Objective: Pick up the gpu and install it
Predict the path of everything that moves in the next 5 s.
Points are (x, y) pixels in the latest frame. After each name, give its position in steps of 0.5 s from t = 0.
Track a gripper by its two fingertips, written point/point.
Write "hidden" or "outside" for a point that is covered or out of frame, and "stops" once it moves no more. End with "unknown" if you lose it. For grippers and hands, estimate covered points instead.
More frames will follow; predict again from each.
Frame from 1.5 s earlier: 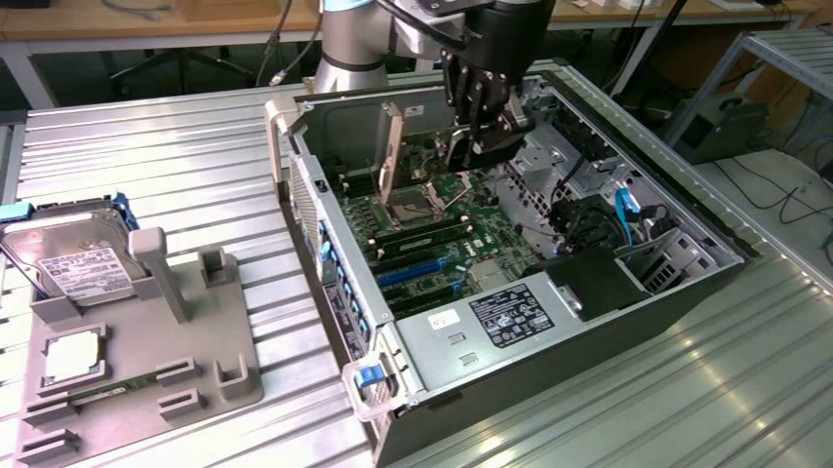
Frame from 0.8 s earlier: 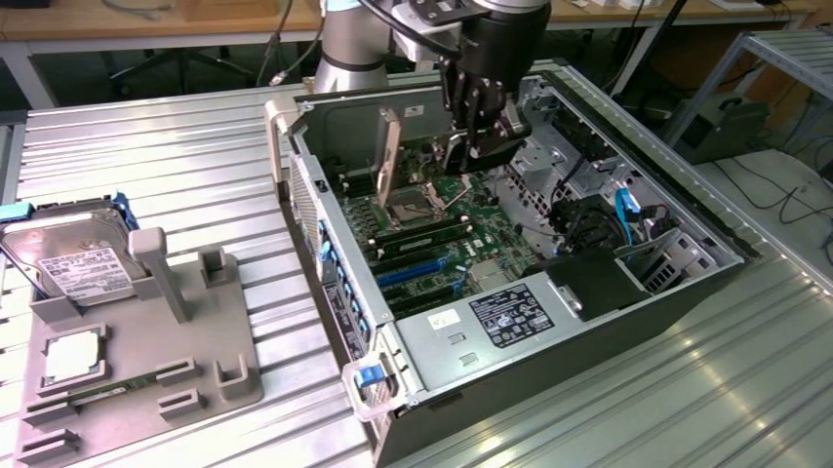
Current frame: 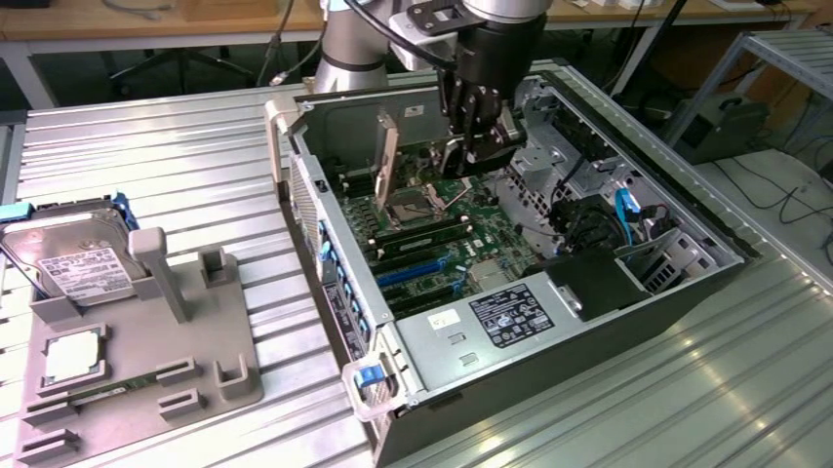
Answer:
green graphics card with metal bracket: (432, 166) (431, 169) (430, 172) (429, 174) (428, 177) (426, 179) (425, 182) (424, 184) (423, 187) stops
gripper: (459, 157)/(467, 169) (457, 160)/(465, 171) (456, 162)/(464, 174) (455, 164)/(462, 176) (454, 167)/(461, 178) (453, 169)/(460, 181) (451, 171)/(459, 182) (450, 173)/(457, 185) stops

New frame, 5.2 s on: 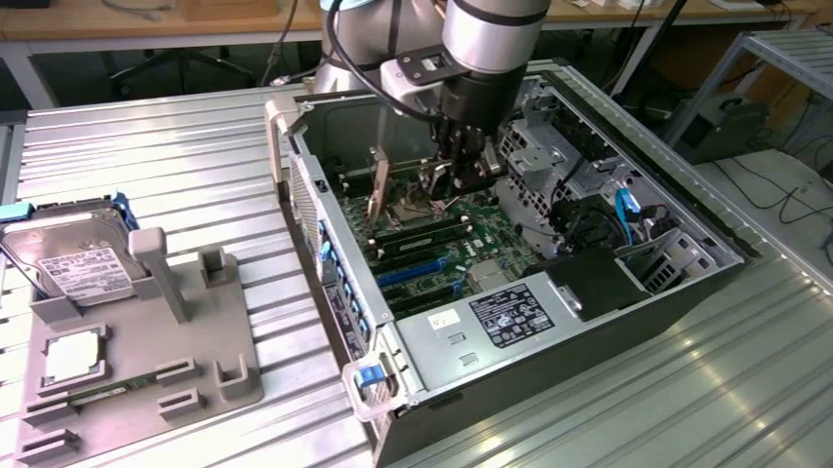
green graphics card with metal bracket: (420, 192) (420, 194) (420, 196) (419, 198) (416, 209) (412, 219) (412, 222) (410, 226) (408, 229) (408, 232) (411, 236)
gripper: (447, 179)/(454, 191) (447, 180)/(454, 192) (446, 182)/(453, 193) (446, 184)/(453, 195) (443, 195)/(449, 207) (438, 207)/(444, 219) (437, 210)/(444, 222) (434, 213)/(441, 225) (434, 217)/(441, 229) (434, 219)/(441, 231) (436, 224)/(442, 236)

